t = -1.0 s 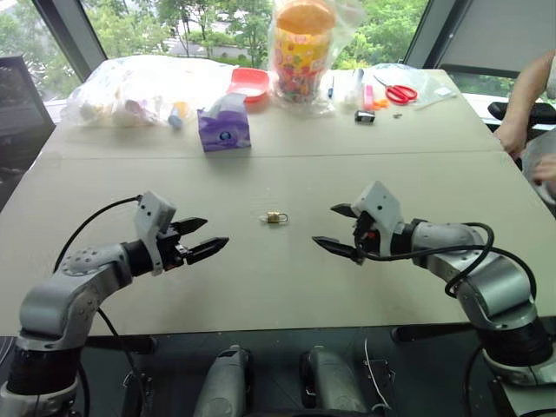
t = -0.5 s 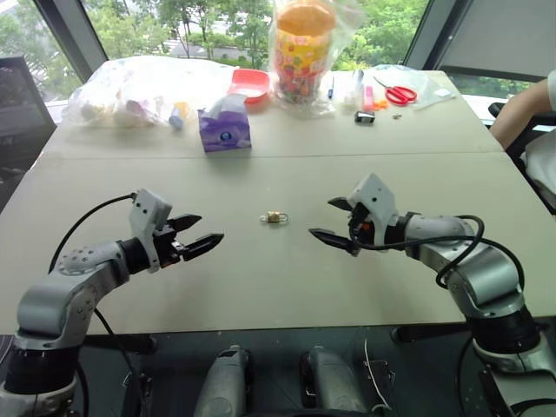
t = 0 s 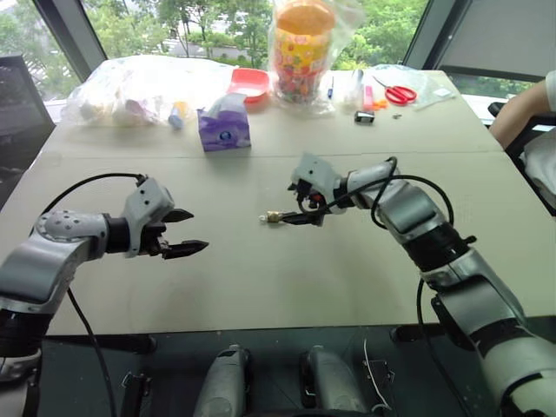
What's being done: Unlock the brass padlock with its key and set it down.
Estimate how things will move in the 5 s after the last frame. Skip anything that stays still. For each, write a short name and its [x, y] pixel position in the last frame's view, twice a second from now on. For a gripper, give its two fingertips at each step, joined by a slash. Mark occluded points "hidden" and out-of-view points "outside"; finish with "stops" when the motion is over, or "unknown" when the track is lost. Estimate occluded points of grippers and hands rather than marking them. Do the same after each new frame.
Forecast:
brass padlock: [276, 217] [275, 215] [274, 207] [261, 175] [262, 175] [267, 180] [265, 177] [260, 171] [259, 169] [260, 168] [261, 164]
small silver key: [264, 218] [261, 217] [261, 206] [248, 175] [249, 175] [255, 180] [252, 177] [247, 172] [245, 168] [246, 167] [247, 163]
left gripper: [195, 215]/[209, 244] [194, 221]/[211, 247] [209, 188]/[228, 204] [241, 169]/[248, 174] [246, 174]/[248, 175] [254, 178]/[255, 180] [251, 176]/[254, 180] [248, 169]/[256, 177] [253, 163]/[257, 170] [258, 162]/[260, 167] [258, 159]/[260, 163]
right gripper: [288, 189]/[280, 219] [273, 203]/[266, 230] [268, 203]/[266, 209] [257, 171]/[254, 180] [257, 171]/[253, 180] [261, 175]/[258, 184] [260, 172]/[256, 182] [255, 164]/[252, 177] [253, 161]/[250, 175] [260, 147]/[255, 184] [286, 127]/[266, 162]

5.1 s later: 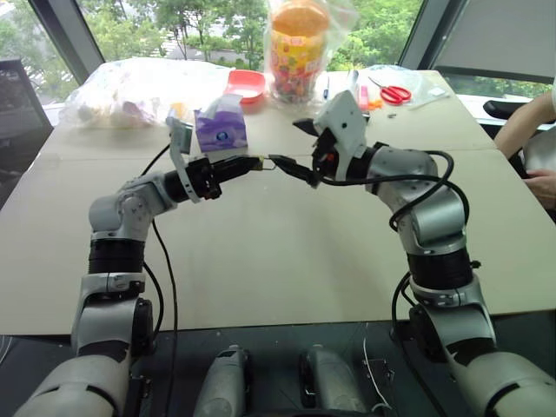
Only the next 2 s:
brass padlock: [261, 163] [263, 169] [277, 187] [292, 209] [305, 226]
small silver key: [248, 162] [249, 166] [263, 184] [280, 206] [293, 223]
left gripper: [258, 158]/[260, 162] [261, 162]/[263, 165] [276, 178]/[278, 180] [293, 199]/[296, 198] [308, 215]/[314, 213]
right gripper: [292, 123]/[268, 156] [293, 132]/[271, 163] [306, 157]/[287, 190] [323, 182]/[308, 216] [336, 202]/[324, 236]

